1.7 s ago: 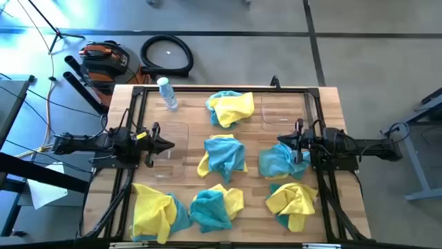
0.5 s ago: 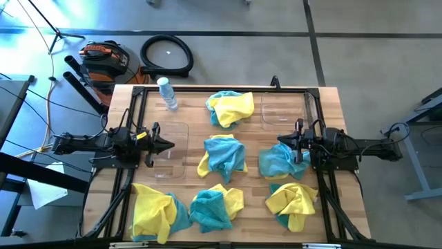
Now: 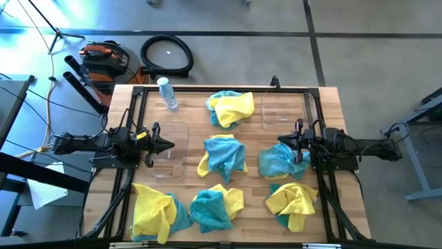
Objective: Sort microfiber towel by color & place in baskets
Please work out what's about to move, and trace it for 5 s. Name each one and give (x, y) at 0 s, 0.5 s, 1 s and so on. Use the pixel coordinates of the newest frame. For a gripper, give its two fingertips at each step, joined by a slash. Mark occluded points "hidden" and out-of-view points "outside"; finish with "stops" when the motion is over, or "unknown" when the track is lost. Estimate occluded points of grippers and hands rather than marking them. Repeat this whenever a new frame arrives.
light blue microfiber towel: (225, 156) (225, 156) (225, 156) (225, 156) (225, 156) (225, 156) (224, 155) (221, 151) (218, 147) (186, 130) (165, 136)
robot's left gripper: (175, 146)/(175, 146) (175, 143)/(175, 143) (170, 136)/(170, 136) (194, 131)/(194, 131) (230, 131)/(230, 132) (231, 144)/(232, 148) (230, 147)/(230, 151) (232, 145)/(232, 145) (221, 132)/(221, 132) (179, 112)/(179, 112) (153, 119)/(153, 119)

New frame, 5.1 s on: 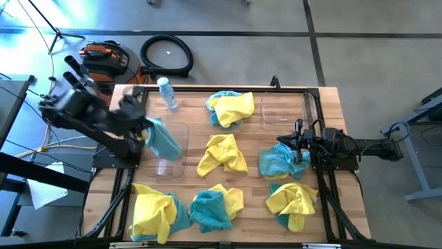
light blue microfiber towel: (162, 139) (167, 144) (171, 148) stops
robot's left gripper: (155, 125)/(155, 125) (166, 151)/(166, 151) (169, 155)/(169, 155) (174, 156)/(174, 156) (174, 155)/(175, 157) (169, 152)/(170, 156) (170, 148)/(173, 150) (175, 147)/(177, 150) (172, 141)/(174, 144) (164, 137)/(164, 140) (161, 137)/(162, 141)
robot's right gripper: (277, 139)/(277, 139) (277, 139)/(277, 139) (277, 139)/(277, 139) (277, 139)/(277, 139) (277, 139)/(277, 139) (277, 139)/(277, 139) (277, 139)/(277, 139) (278, 135)/(278, 135) (276, 122)/(276, 122) (254, 113)/(254, 113) (235, 103)/(235, 103)

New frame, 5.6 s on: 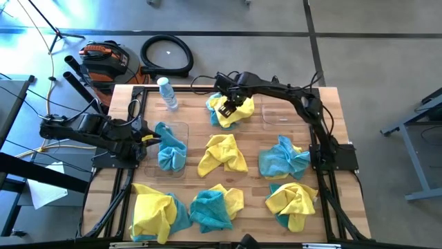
yellow microfiber towel: (233, 109) (233, 110) (234, 109) (232, 94) (261, 92) (290, 89) (290, 108) (284, 115) stops
robot's right gripper: (231, 108)/(235, 104) (231, 113)/(234, 108) (237, 109)/(237, 109) (250, 86)/(250, 86) (295, 74)/(295, 74) (311, 66)/(311, 66) (300, 89)/(300, 89) (283, 109)/(283, 109) (283, 118)/(283, 118) (281, 123)/(281, 123) (281, 123)/(281, 123)

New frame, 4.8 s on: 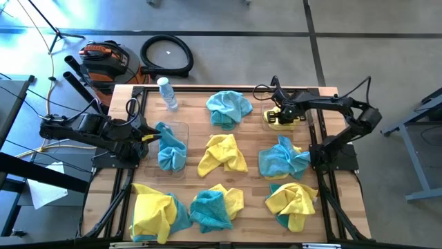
robot's left gripper: (161, 133)/(162, 137) (161, 133)/(162, 137) (161, 133)/(162, 137) (161, 133)/(162, 137) (161, 133)/(162, 137) (171, 141)/(171, 145) (197, 160)/(197, 164) (217, 192)/(217, 196) (212, 200)/(212, 205) (210, 197)/(211, 201) (211, 202)/(211, 203)
robot's right gripper: (281, 122)/(281, 122) (280, 120)/(281, 120) (280, 117)/(284, 117) (288, 114)/(291, 114) (286, 118)/(286, 118) (282, 124)/(282, 124) (280, 132)/(280, 132) (279, 139)/(279, 139) stops

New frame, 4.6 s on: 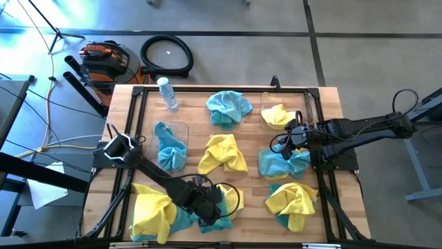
teal microfiber towel: (211, 210) (211, 210) (209, 204) (195, 180) (175, 155) (169, 153) (169, 155) stops
robot's left gripper: (211, 198)/(211, 203) (211, 203)/(211, 203) (212, 198)/(212, 198) (193, 169)/(193, 169) (162, 142)/(162, 142) (156, 148)/(156, 148) (163, 151)/(163, 151) (169, 154)/(169, 154) (174, 156)/(174, 156) (173, 154)/(174, 157) (173, 150)/(174, 153)
robot's right gripper: (279, 142)/(279, 142) (279, 142)/(279, 142) (279, 142)/(279, 142) (279, 140)/(279, 140) (279, 135)/(279, 135) stops

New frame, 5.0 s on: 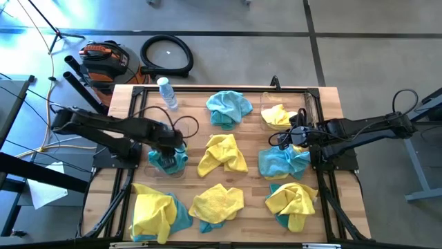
yellow microfiber towel: (292, 203) (292, 203) (292, 203) (292, 203) (292, 203) (290, 203) (284, 195) (268, 154) (275, 112) (288, 109) (288, 115)
robot's left gripper: (173, 150)/(174, 153) (174, 144)/(174, 148) (176, 139)/(176, 142) (176, 139)/(176, 143) (179, 138)/(179, 142) (180, 138)/(180, 142) (179, 139)/(179, 142) (179, 138)/(179, 142) (179, 136)/(179, 139) (178, 128)/(179, 132) (177, 123)/(179, 126)
robot's right gripper: (280, 132)/(280, 132) (277, 128)/(277, 128) (287, 160)/(287, 160) (305, 194)/(306, 194) (304, 202)/(311, 198) (302, 205)/(304, 204) (298, 189)/(298, 189) (274, 142)/(274, 142) (290, 92)/(290, 92) (298, 95)/(298, 95) (287, 105)/(287, 105)

